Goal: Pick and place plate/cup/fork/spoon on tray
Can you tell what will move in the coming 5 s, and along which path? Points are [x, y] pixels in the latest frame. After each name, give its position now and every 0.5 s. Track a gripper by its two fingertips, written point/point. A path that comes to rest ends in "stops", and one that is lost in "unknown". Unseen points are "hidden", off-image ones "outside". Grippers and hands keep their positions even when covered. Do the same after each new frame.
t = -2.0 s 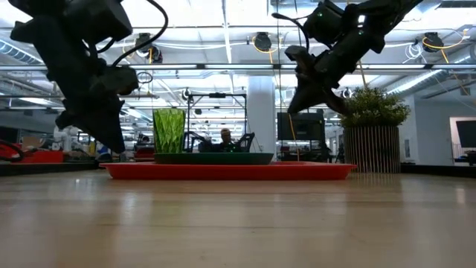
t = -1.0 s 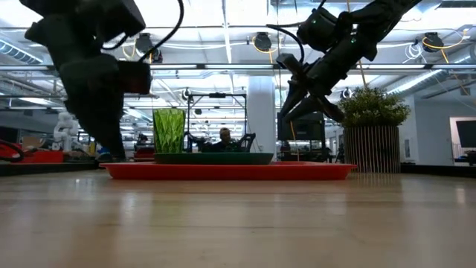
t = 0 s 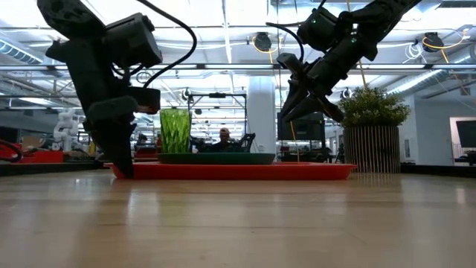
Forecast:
robot's left gripper: [131, 175]/[131, 175] [130, 174]/[130, 174] [149, 160]/[149, 160] [155, 154]/[155, 154] [159, 151]/[159, 151] stops
robot's right gripper: [282, 118]/[285, 121] [301, 133]/[305, 136] [300, 152]/[300, 153] [302, 171]/[302, 171] [298, 172]/[298, 172] [302, 174]/[302, 174] stops

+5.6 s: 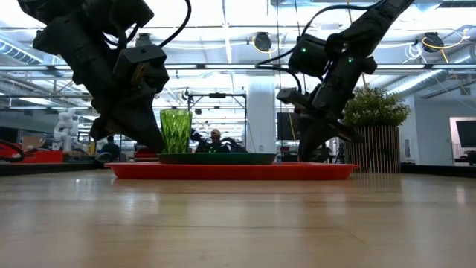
robot's left gripper: [161, 149]/[162, 149] [152, 149]/[152, 149] [140, 148]/[140, 148] [140, 148]/[141, 148] [141, 148]/[141, 148] [141, 148]/[141, 148] [141, 148]/[141, 148] [141, 148]/[141, 148] [140, 148]/[141, 148] [137, 148]/[137, 148] [138, 145]/[138, 144]
robot's right gripper: [302, 156]/[302, 156] [305, 156]/[305, 156] [308, 161]/[308, 161] [308, 169]/[308, 169] [308, 169]/[308, 169] [308, 169]/[308, 169] [307, 171]/[307, 171] [306, 171]/[306, 171] [309, 159]/[309, 159] [370, 129]/[370, 129] [422, 109]/[433, 112]

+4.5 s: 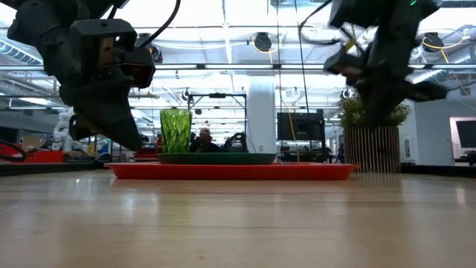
robot's left gripper: [137, 148]/[137, 148] [138, 145]/[138, 144] [138, 133]/[138, 133] [123, 134]/[123, 133] [106, 145]/[106, 145] [109, 144]/[109, 144] [112, 144]/[112, 143] [116, 143]/[116, 142] [111, 142]/[111, 141] [110, 143]/[110, 143] [123, 148]/[123, 148]
robot's right gripper: [370, 129]/[370, 129] [422, 109]/[433, 112] [474, 113]/outside outside outside outside outside outside outside outside outside

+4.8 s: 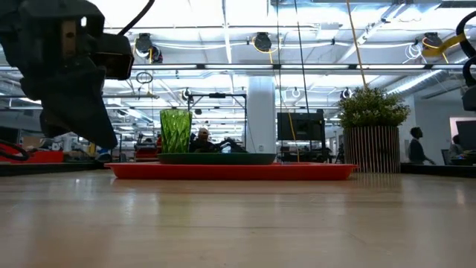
metal spoon: hidden hidden [463, 146] [387, 132] [324, 124] [312, 135] [305, 146] [310, 154] [313, 160] [313, 162] [311, 164]
robot's left gripper: [113, 147]/[113, 146] [133, 149]/[133, 149] [134, 152]/[134, 151] [140, 154]/[140, 154] [152, 135]/[152, 135] [158, 116]/[158, 116] [165, 65]/[165, 64] [160, 53]/[160, 52] stops
robot's right gripper: outside outside outside [370, 121]/[370, 121] [313, 118]/[313, 118] [295, 127]/[295, 127] [303, 146]/[303, 146] [315, 155]/[315, 155] [319, 164]/[319, 164] [316, 167]/[316, 167] [312, 169]/[313, 169]

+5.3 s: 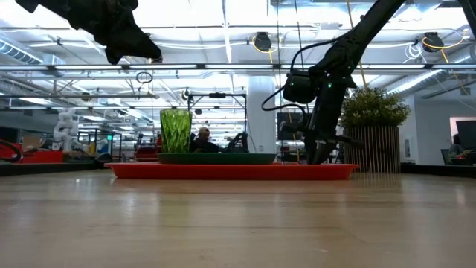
robot's left gripper: [160, 56]/[160, 53] [160, 56]/[160, 54] [159, 57]/[160, 54] [159, 57]/[160, 54] [159, 58]/[160, 55] [166, 48]/[167, 45] [169, 24]/[169, 23] outside outside outside [155, 28]/[155, 28]
robot's right gripper: [312, 172]/[313, 172] [310, 171]/[312, 172] [309, 171]/[310, 171] [304, 165]/[315, 168] [292, 121]/[302, 128] [289, 75]/[292, 83] [284, 57]/[284, 58] outside outside [342, 15]/[342, 15] [363, 57]/[363, 57]

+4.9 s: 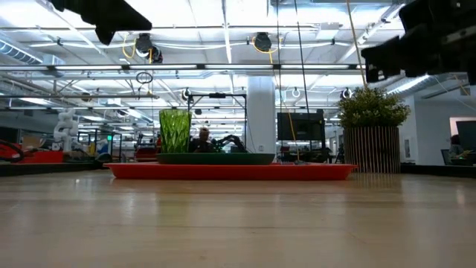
robot's left gripper: [152, 25]/[152, 25] [161, 35]/[161, 35] [165, 24]/[165, 24] [164, 25]/[164, 25] [163, 28]/[163, 27] [160, 46]/[160, 46] [139, 68]/[138, 68] [117, 60]/[117, 60] [96, 59]/[96, 59] [113, 64]/[113, 64] [111, 63]/[111, 63]
robot's right gripper: [361, 50]/[361, 50] [364, 58]/[364, 58] [362, 62]/[362, 62] [370, 47]/[370, 47] [381, 71]/[381, 71] [371, 61]/[371, 61] stops

